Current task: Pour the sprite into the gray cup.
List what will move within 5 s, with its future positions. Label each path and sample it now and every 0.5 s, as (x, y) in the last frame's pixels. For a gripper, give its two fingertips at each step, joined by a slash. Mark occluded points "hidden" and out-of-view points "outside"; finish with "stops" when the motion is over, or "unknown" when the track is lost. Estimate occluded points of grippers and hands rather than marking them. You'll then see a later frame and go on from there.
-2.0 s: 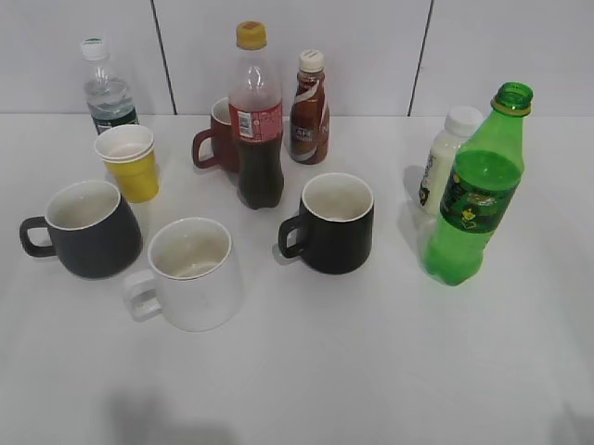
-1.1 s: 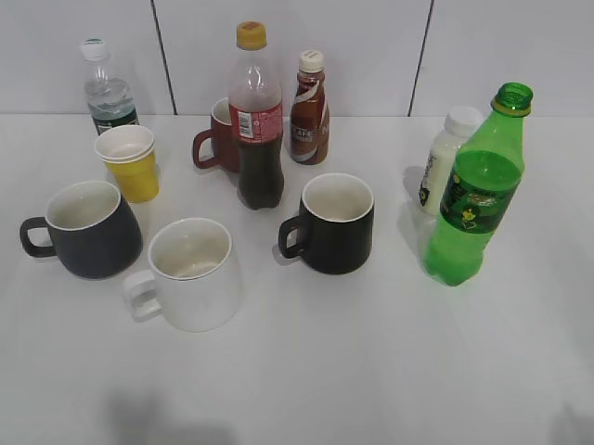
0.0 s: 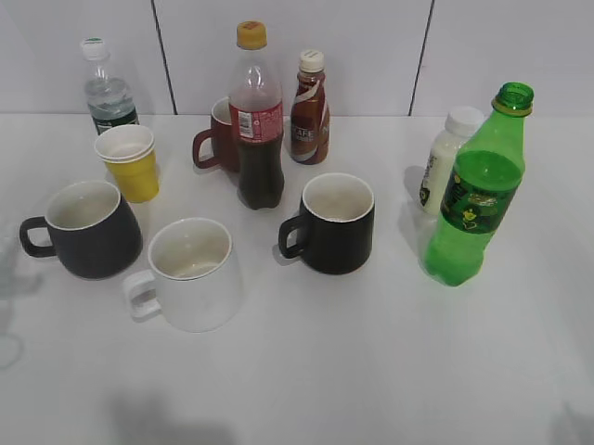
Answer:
gray mug: (84, 230) (84, 230) (87, 230) (85, 217) (75, 189) (64, 162) (118, 174) (180, 193) (229, 209) (244, 218) (247, 219)
green Sprite bottle: (477, 189) (477, 189) (477, 189) (477, 189) (478, 189) (479, 189) (448, 167) (413, 141) (388, 115) (384, 91) (380, 84)
robot's left gripper: outside (15, 257)/(43, 260) (38, 229)/(63, 232) (53, 223)/(56, 223) (26, 138)/(30, 139) (29, 137)/(34, 138) (37, 140)/(41, 142) (144, 162)/(148, 165) (193, 154)/(196, 157) (215, 165)/(218, 168) (217, 164)/(220, 168)
robot's right gripper: outside outside outside outside outside (471, 235)/(528, 223) (435, 191)/(482, 186) (414, 189)/(447, 168) (357, 138)/(377, 95) (374, 109)/(386, 61) (369, 96)/(377, 47)

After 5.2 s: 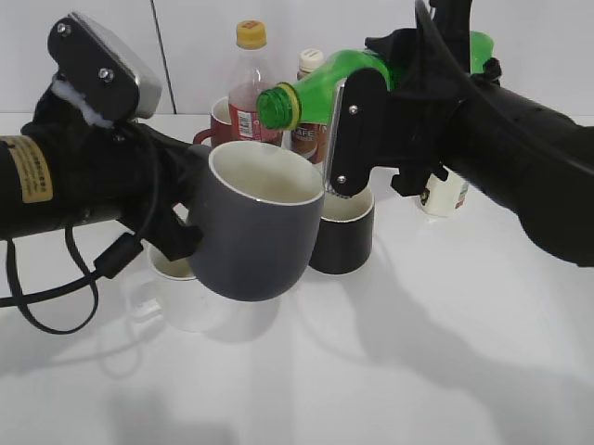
gray mug: (249, 220) (249, 220) (249, 220) (245, 206) (177, 155) (88, 137) (85, 195) (90, 229) (93, 235) stops
green Sprite bottle: (379, 81) (379, 80) (378, 79) (376, 82) (428, 81) (502, 88) (505, 116) (506, 132) (506, 132) (503, 138) (500, 142)
robot's left gripper: (217, 164)/(220, 168) (217, 164)/(220, 168) (217, 164)/(220, 168) (217, 164)/(220, 167) (170, 108)/(174, 111) (9, 144)/(13, 145) (50, 217)/(53, 217) (59, 212)/(71, 215) (55, 234)/(72, 237) (43, 241)/(67, 245) (43, 248)/(70, 255)
robot's right gripper: (369, 95)/(377, 46) (369, 95)/(376, 46) (368, 94)/(374, 45) (368, 94)/(374, 45) (361, 108)/(394, 70) (480, 116)/(519, 111) (466, 138)/(503, 131) (466, 138)/(503, 131) (466, 138)/(503, 131) (464, 144)/(500, 137) (463, 144)/(500, 137)

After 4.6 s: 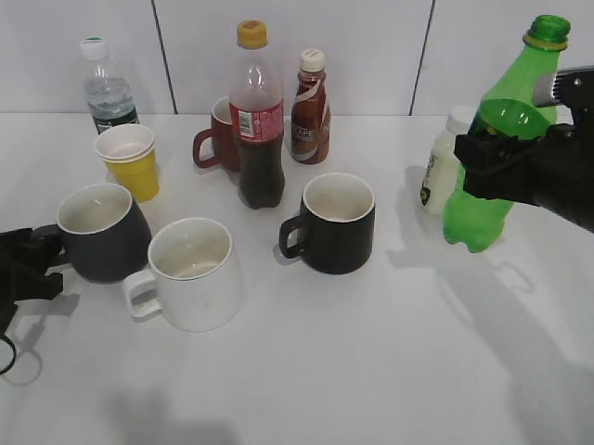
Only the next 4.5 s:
green Sprite bottle: (502, 139) (500, 142) (496, 149) (481, 185) stops
robot's left gripper: (43, 240)/(68, 245) (42, 249)/(70, 256) (28, 243)/(57, 250) (3, 197)/(35, 206) outside outside stops
robot's right gripper: (463, 145)/(500, 138) (463, 144)/(500, 137) (456, 155)/(492, 148) (445, 193)/(480, 182) (493, 34)/(556, 16) outside outside stops

